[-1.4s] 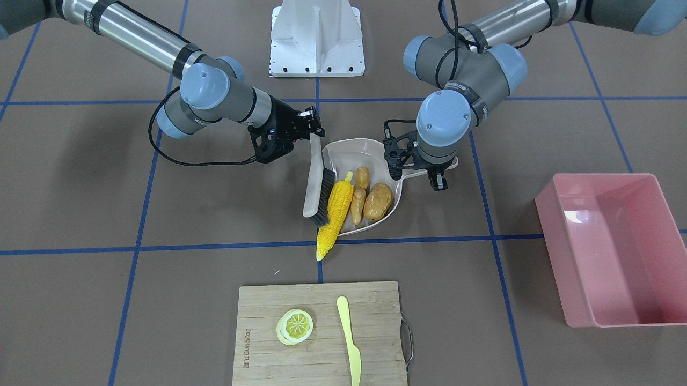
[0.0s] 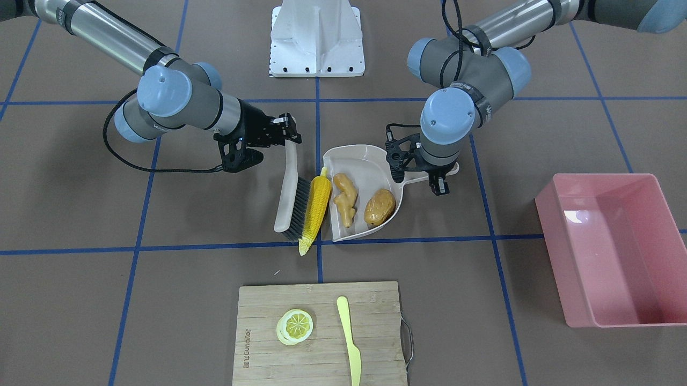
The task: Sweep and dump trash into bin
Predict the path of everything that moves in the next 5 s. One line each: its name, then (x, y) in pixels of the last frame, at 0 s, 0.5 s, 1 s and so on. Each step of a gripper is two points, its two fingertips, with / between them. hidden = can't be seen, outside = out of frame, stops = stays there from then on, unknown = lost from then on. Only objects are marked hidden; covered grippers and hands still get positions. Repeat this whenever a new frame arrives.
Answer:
white hand brush with dark bristles: (291, 190) (285, 192) (278, 194) (274, 196) (273, 197) (281, 193) (300, 185) (310, 181) (320, 178) (326, 175) (328, 173)
yellow corn cob: (316, 210) (316, 210) (316, 210) (316, 210) (316, 210) (318, 211) (324, 211) (333, 207) (342, 203) (346, 200) (347, 200)
tan ginger root: (345, 199) (345, 199) (345, 199) (345, 199) (345, 199) (346, 199) (351, 199) (358, 196) (365, 193) stops
robot's right gripper: (303, 140)/(295, 144) (296, 144)/(288, 147) (296, 147)/(287, 150) (289, 152)/(281, 154) (288, 155)/(279, 155) (304, 150)/(296, 150) (322, 139)/(314, 140) (330, 136)/(322, 137) (338, 133)/(330, 135) (351, 128)/(342, 131) (353, 129)/(344, 131)

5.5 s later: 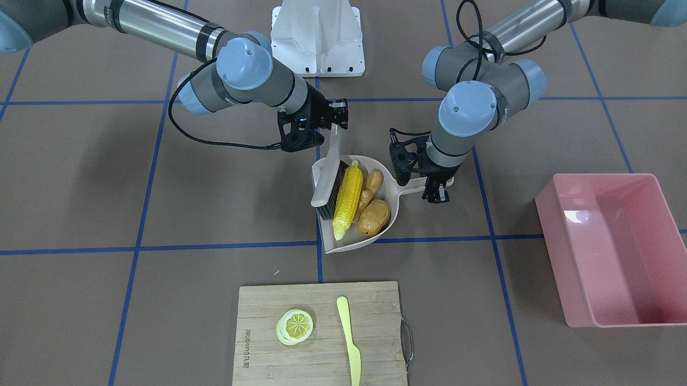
white hand brush with dark bristles: (330, 170) (314, 170) (259, 182) (201, 195) (146, 207) (108, 211) (69, 215) (44, 217) (35, 214) (26, 212) hidden
white dustpan: (364, 199) (363, 201) (378, 204) (394, 207) (422, 209) (503, 208) (583, 207) (635, 198) (651, 178) (666, 158) (671, 164)
yellow corn cob: (348, 199) (338, 203) (356, 206) (376, 208) (408, 210) (490, 210) (573, 209) (629, 200) (654, 180) (678, 159) hidden
tan ginger root: (368, 194) (361, 197) (379, 197) (398, 197) (428, 197) (506, 195) (583, 192) (626, 191) hidden hidden hidden
brown potato: (374, 218) (371, 221) (391, 223) (415, 225) (449, 226) (533, 223) (617, 220) (663, 219) hidden hidden hidden
robot's left gripper: (424, 199)/(421, 187) (421, 201)/(417, 190) (418, 206)/(413, 194) (430, 207)/(425, 195) (481, 197)/(474, 184) (556, 196)/(546, 182) (631, 195)/(618, 182) outside/(686, 164) outside outside outside
robot's right gripper: (350, 126)/(340, 129) (335, 122)/(325, 124) (310, 128)/(299, 130) (239, 149)/(228, 150) (183, 146)/(174, 147) (134, 136)/(127, 135) (111, 145)/(104, 146) (93, 165)/(85, 168) (74, 179)/(64, 185) (51, 172)/(39, 178) (23, 127)/(9, 130)

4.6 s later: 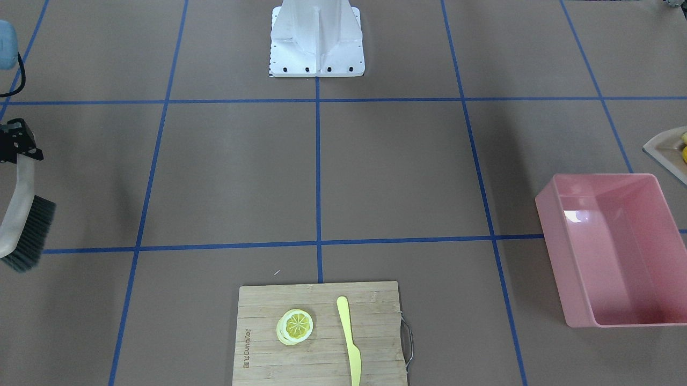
white hand brush with dark bristles: (24, 211) hidden hidden hidden hidden hidden hidden (9, 205) (12, 203) stops
white dustpan: (671, 152) (671, 169) (671, 185) (669, 201) (663, 212) (658, 213) (653, 213) (654, 210) (661, 203) (669, 195) hidden
yellow corn cob: (685, 153) hidden hidden hidden (674, 210) (634, 215) (594, 219) (572, 223) stops
brown potato: hidden hidden hidden hidden hidden hidden hidden (608, 280) (621, 291) (634, 301) (634, 301)
robot's right gripper: (45, 159)/(33, 164) (14, 123)/(0, 125) outside outside outside (6, 142)/outside (13, 144)/(0, 145) (24, 149)/(10, 150) (35, 151)/outside (22, 163)/outside outside

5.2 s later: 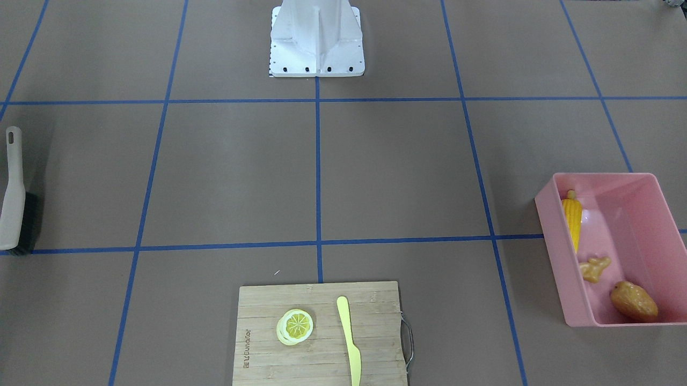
white dustpan: hidden hidden hidden hidden (642, 168) (596, 159) (547, 149) (500, 136) (452, 124) (417, 118) (415, 133)
robot's left gripper: outside outside outside outside outside/(681, 89) (629, 88)/(613, 81) (576, 97)/(563, 88) (528, 104)/(519, 93) (490, 107)/(484, 96) (476, 115)/(472, 105) (460, 136)/(458, 125)

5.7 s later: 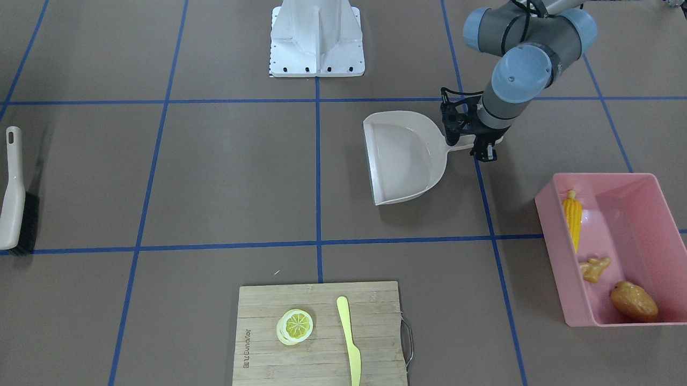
white dustpan: (412, 154) (415, 163) (417, 172) (419, 179) stops
robot's left gripper: (471, 155)/(469, 143) (478, 163)/(475, 152) (481, 170)/(476, 154) (492, 180)/(482, 145) (526, 176)/(509, 140) (645, 171)/(603, 140) outside outside outside outside outside

